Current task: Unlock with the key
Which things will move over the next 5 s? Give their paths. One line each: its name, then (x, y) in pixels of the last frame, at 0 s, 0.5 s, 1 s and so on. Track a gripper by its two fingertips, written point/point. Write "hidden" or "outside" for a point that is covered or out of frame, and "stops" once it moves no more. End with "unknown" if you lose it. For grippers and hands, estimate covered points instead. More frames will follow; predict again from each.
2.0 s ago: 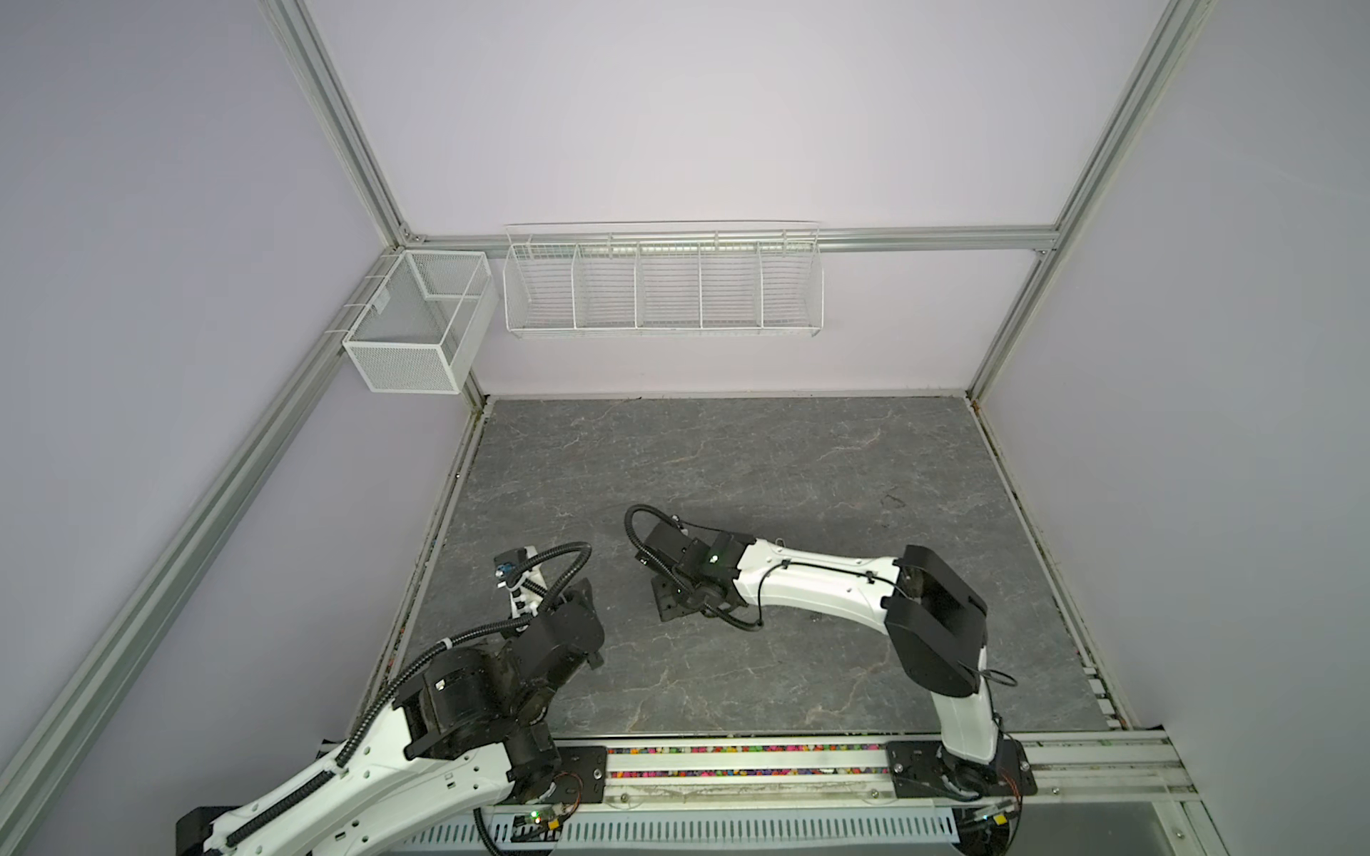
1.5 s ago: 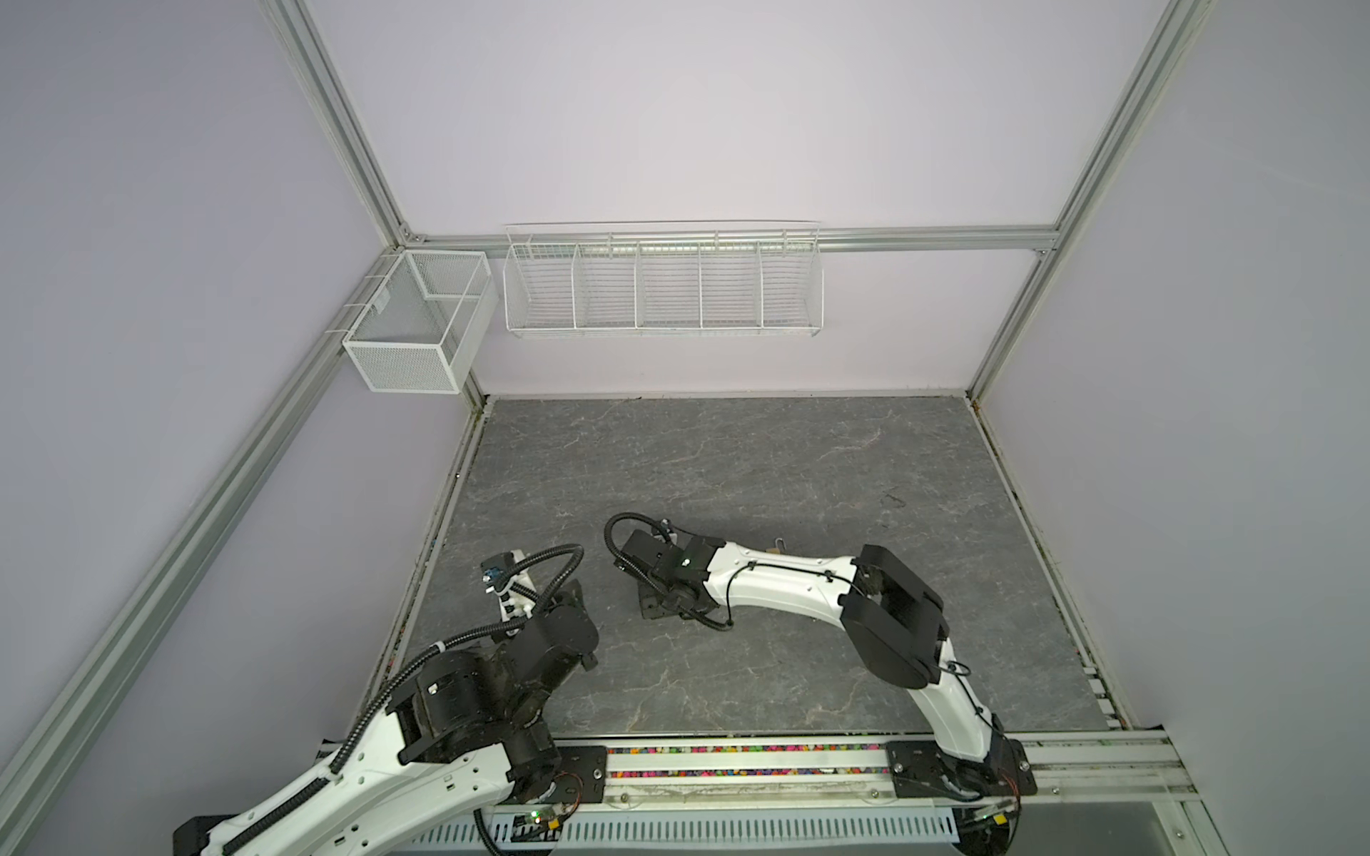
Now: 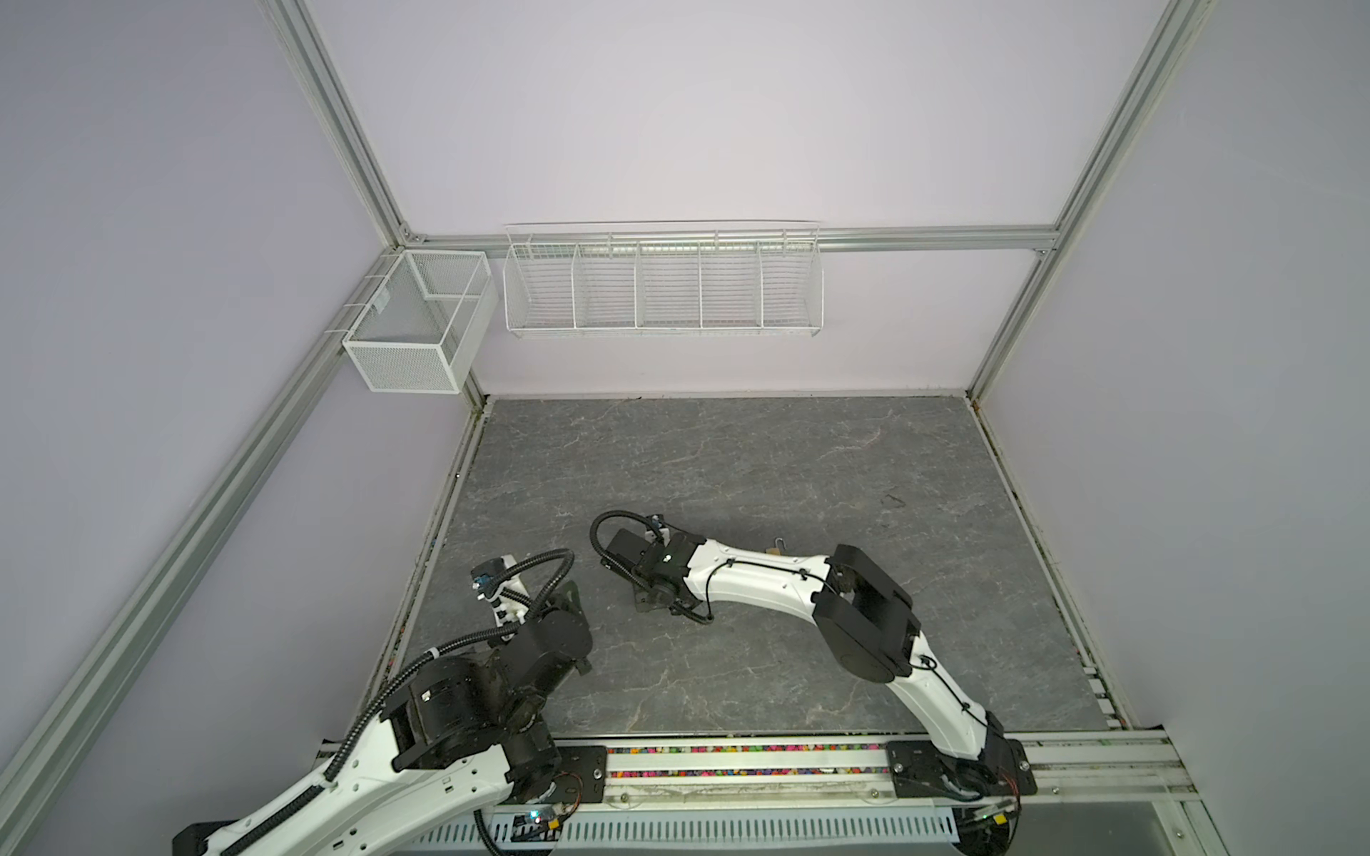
robot's left gripper: (544, 602)/(574, 587) (542, 605)/(572, 588) (542, 603)/(569, 585) (582, 590)/(603, 573) (633, 570)/(655, 555) (667, 570)/(672, 545) (655, 566)/(647, 537) (651, 566)/(637, 539) (638, 562)/(620, 538) (632, 557)/(623, 545) (627, 554)/(625, 552)
robot's right gripper: (657, 589)/(667, 587) (662, 586)/(665, 586) (679, 582)/(681, 581) (699, 553)/(702, 552) (711, 544)/(714, 543) (687, 539)/(689, 538) (650, 538)/(652, 537) (638, 545)/(641, 543) stops

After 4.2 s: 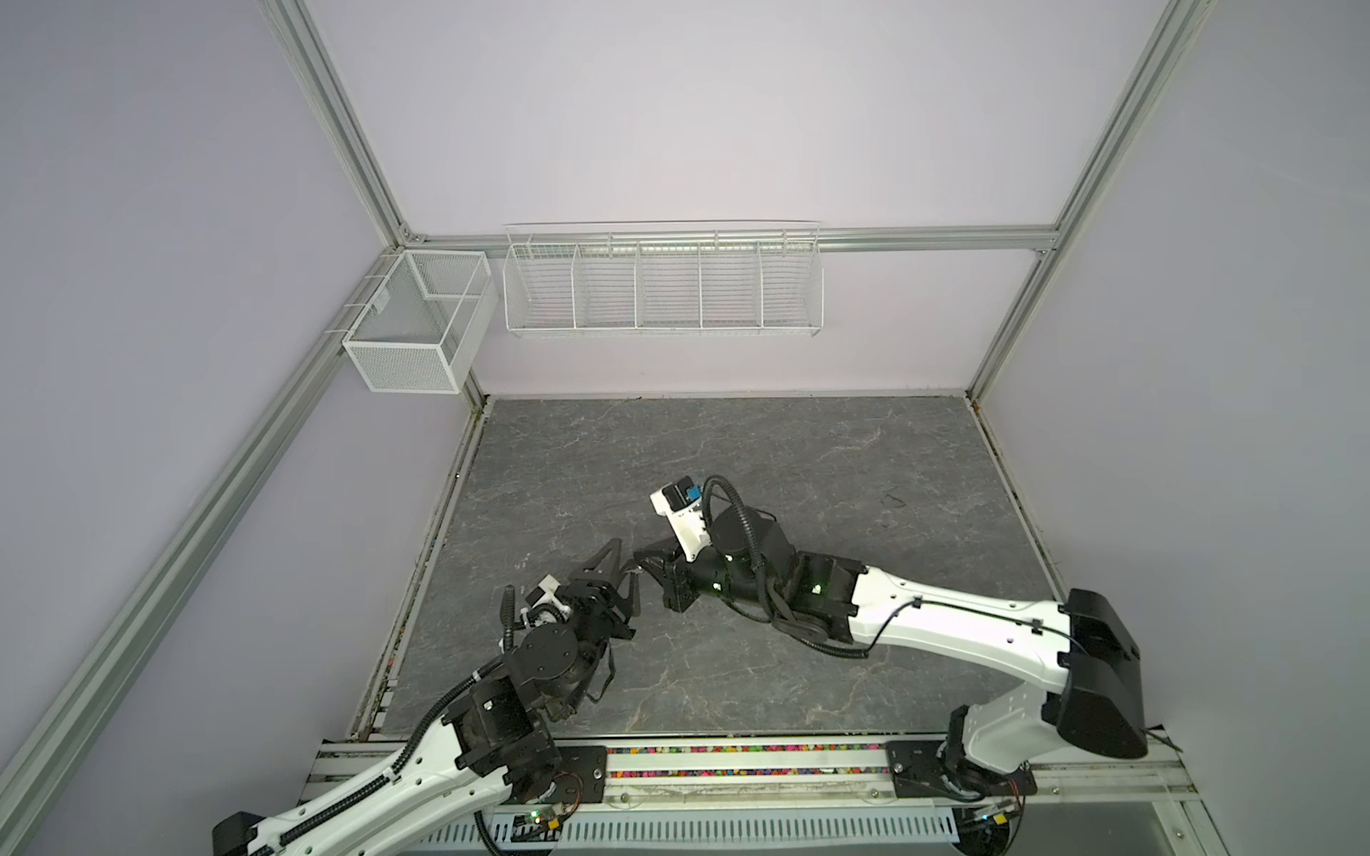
small silver key: (629, 561) (631, 556) (636, 561) (640, 520) (723, 514) (741, 512) (742, 507) stops
robot's left gripper: (635, 560)/(620, 541) (628, 555)/(622, 548) (627, 552)/(626, 550) (625, 500)/(625, 498) (715, 483)/(717, 483) (738, 480)/(740, 480) (738, 478)/(739, 478) (731, 477)/(732, 477) stops
robot's right gripper: (634, 557)/(636, 556) (637, 557)/(640, 555) (641, 554)/(644, 552) (686, 542)/(707, 527) (740, 548)/(749, 534) (740, 538)/(741, 527) (735, 523)/(737, 515) stops

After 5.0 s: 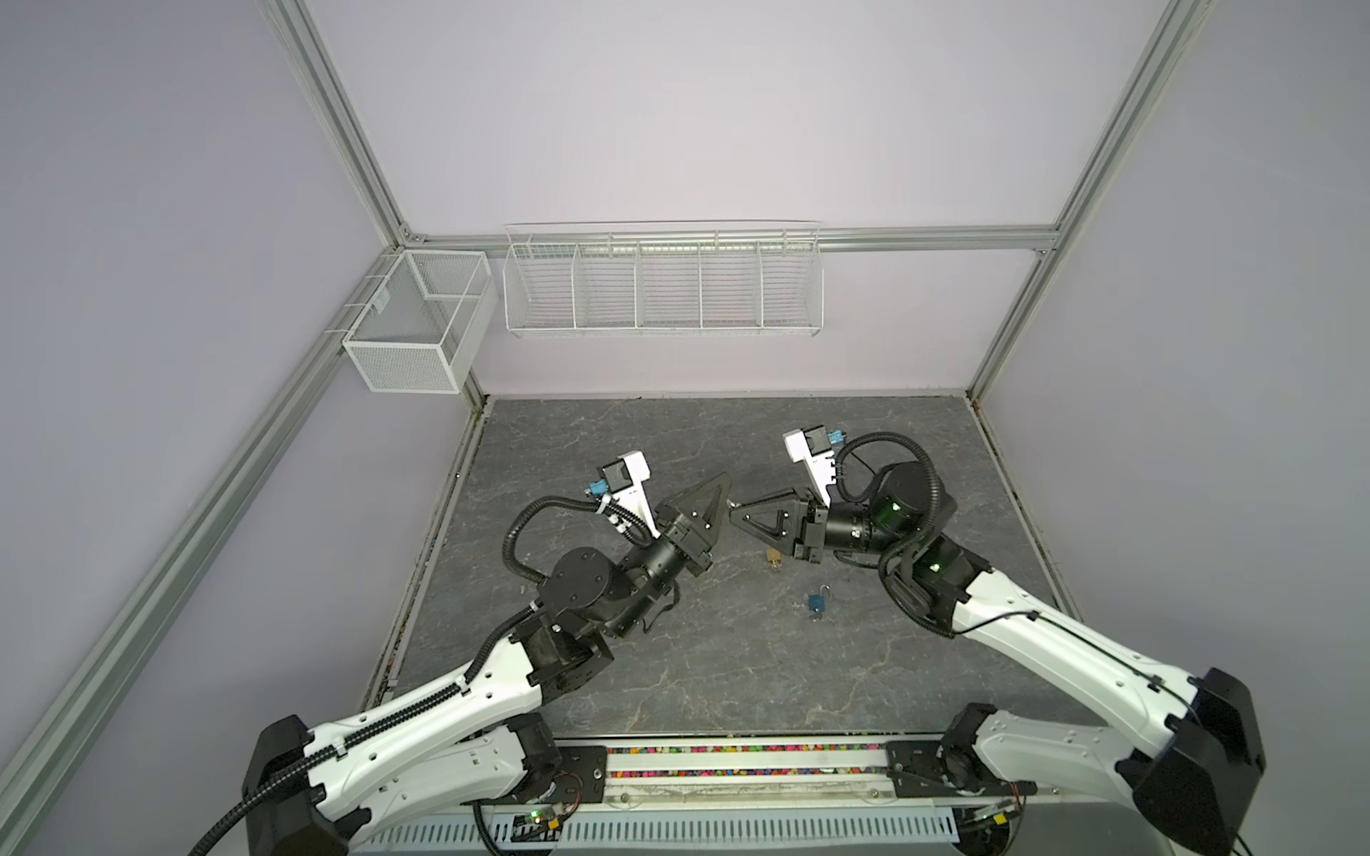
small silver key: (732, 503) (730, 503) (726, 505) (726, 505) (726, 505) (742, 515) (773, 541) (786, 559) stops
robot's left gripper: (726, 477)/(727, 477) (724, 476)/(726, 477) (722, 479)/(723, 480) (720, 478)/(722, 478) (719, 477)/(721, 477) (695, 478)/(713, 479) (684, 513)/(713, 512) (698, 517)/(731, 522) (692, 551)/(724, 559) (694, 566)/(726, 571) (696, 571)/(723, 572)
robot's right gripper: (730, 516)/(730, 512) (731, 515)/(730, 512) (730, 511)/(730, 510) (725, 513)/(725, 510) (725, 511)/(725, 510) (742, 523)/(743, 522) (782, 554)/(784, 554) (791, 567)/(794, 567) stops

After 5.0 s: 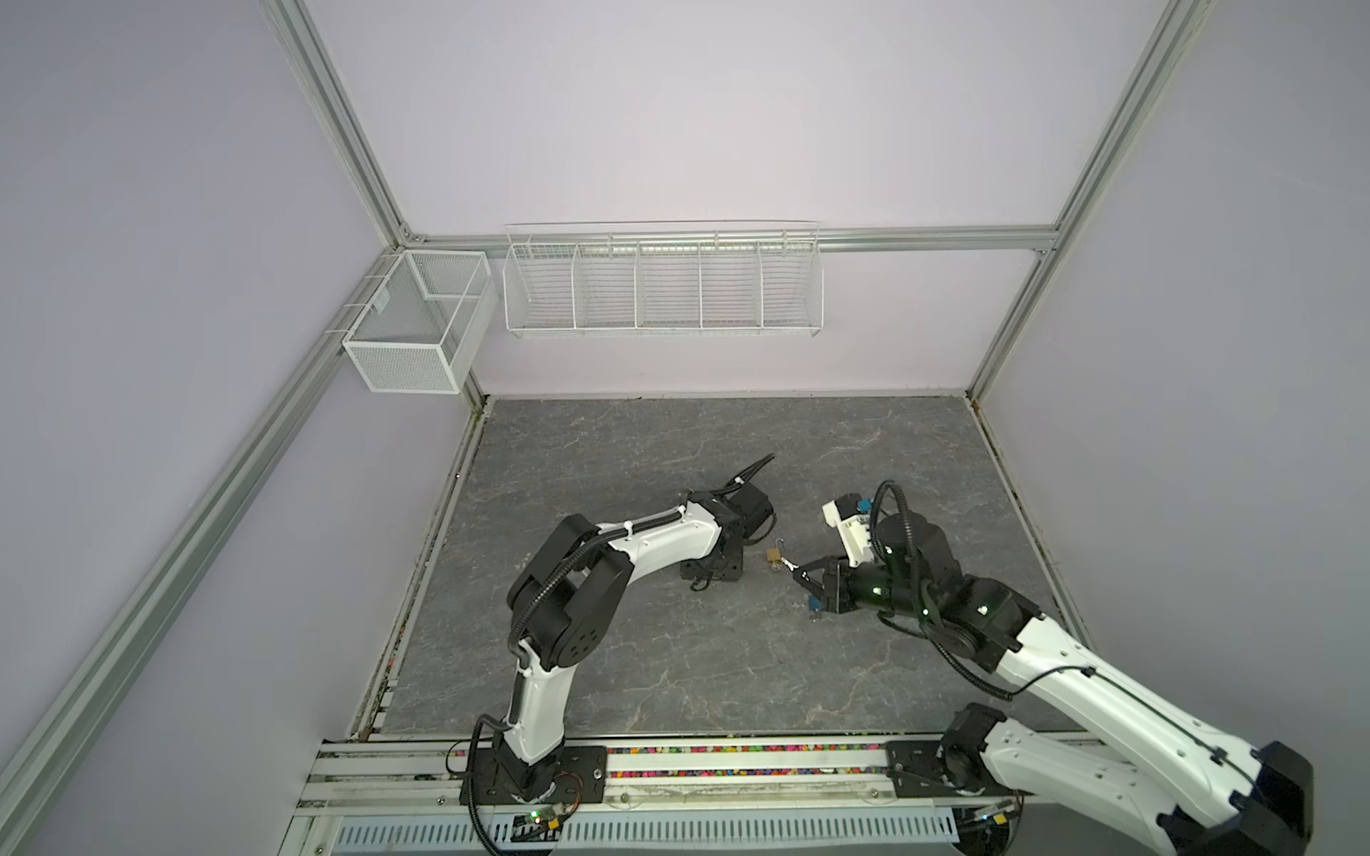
small silver key: (790, 567) (791, 570) (792, 571) (792, 571) (743, 574) (704, 569) (685, 565) stops
robot's left gripper: (695, 570)/(723, 572) (701, 570)/(723, 569) (704, 570)/(720, 568) (691, 564)/(706, 559) (679, 559)/(692, 547) (665, 562)/(675, 549) stops
robot's right gripper: (794, 574)/(796, 573) (797, 580)/(799, 579) (798, 582)/(800, 581) (796, 581)/(798, 580) (747, 580)/(750, 579) (709, 578)/(712, 578) (687, 571)/(689, 570) stops

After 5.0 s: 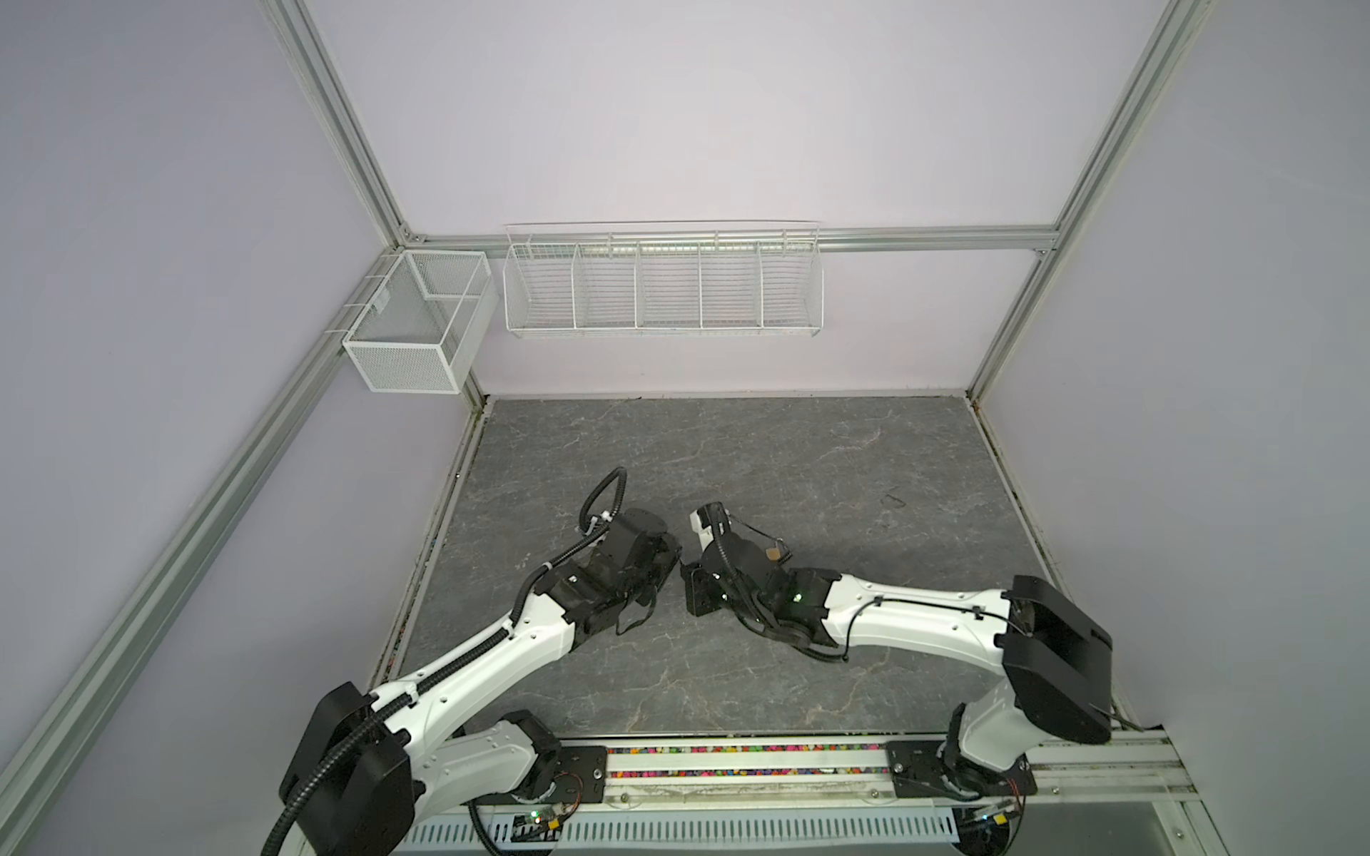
small silver key: (679, 563) (685, 559) (687, 552) (690, 551) (693, 550) (691, 547) (688, 540) (691, 528) (691, 520) hidden hidden
black padlock: (672, 550) (677, 546) (681, 541) (683, 540) (685, 539) (684, 536) (680, 528) (680, 516) (675, 504) (665, 499) (657, 524)
robot's left gripper: (667, 557)/(675, 542) (670, 551)/(679, 538) (673, 541)/(684, 529) (675, 543)/(686, 530) (682, 547)/(692, 534) (679, 550)/(688, 536) (675, 541)/(684, 529) (682, 523)/(690, 512) (682, 510)/(688, 501) (670, 506)/(680, 498) (651, 535)/(667, 535)
robot's right gripper: (680, 572)/(683, 571) (685, 566)/(687, 565) (687, 559)/(689, 559) (693, 558)/(696, 557) (695, 554)/(698, 553) (689, 555)/(691, 554) (684, 548)/(686, 547) (689, 532)/(691, 532) (690, 521)/(691, 521) (693, 518)/(709, 515) (710, 521)/(746, 506)

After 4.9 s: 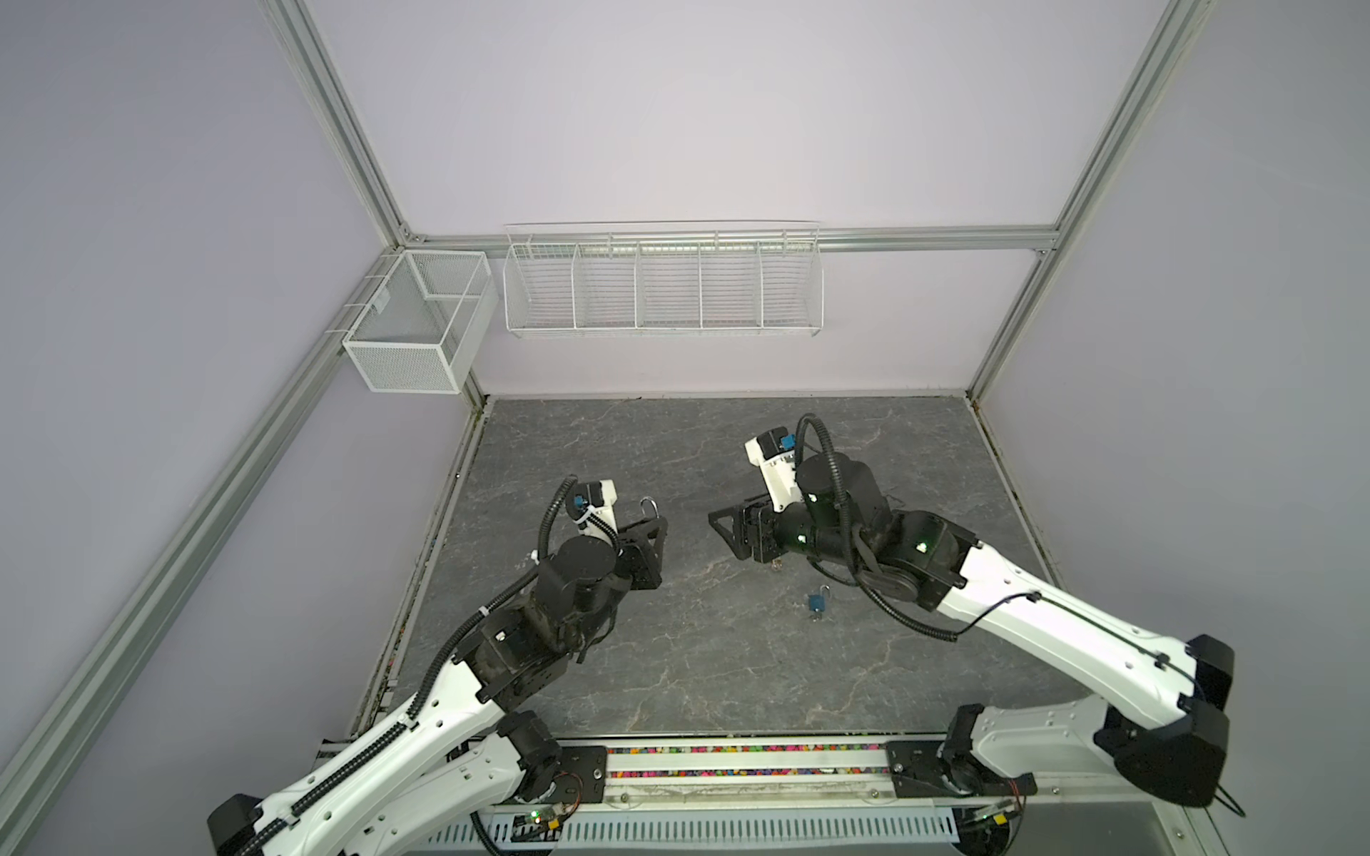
black padlock: (651, 516) (681, 557) (692, 562) (690, 557) (691, 556) (696, 561) (697, 558) (700, 557) (702, 561) (691, 557) (676, 586)
robot's left gripper: (646, 525)/(662, 523) (677, 567)/(692, 573) (689, 563)/(705, 570) (685, 559)/(702, 567) (685, 559)/(702, 566) (686, 563)/(702, 571) (682, 561)/(698, 568) (684, 560)/(700, 567) (686, 560)/(702, 567) (678, 559)/(695, 565) (653, 595)/(670, 595)
robot's right gripper: (709, 518)/(744, 505) (698, 544)/(738, 524) (683, 539)/(726, 518) (684, 534)/(729, 511) (687, 528)/(732, 502) (700, 528)/(744, 500) (717, 537)/(761, 509) (719, 525)/(767, 499) (711, 539)/(754, 511) (721, 535)/(766, 507) (754, 558)/(802, 541)

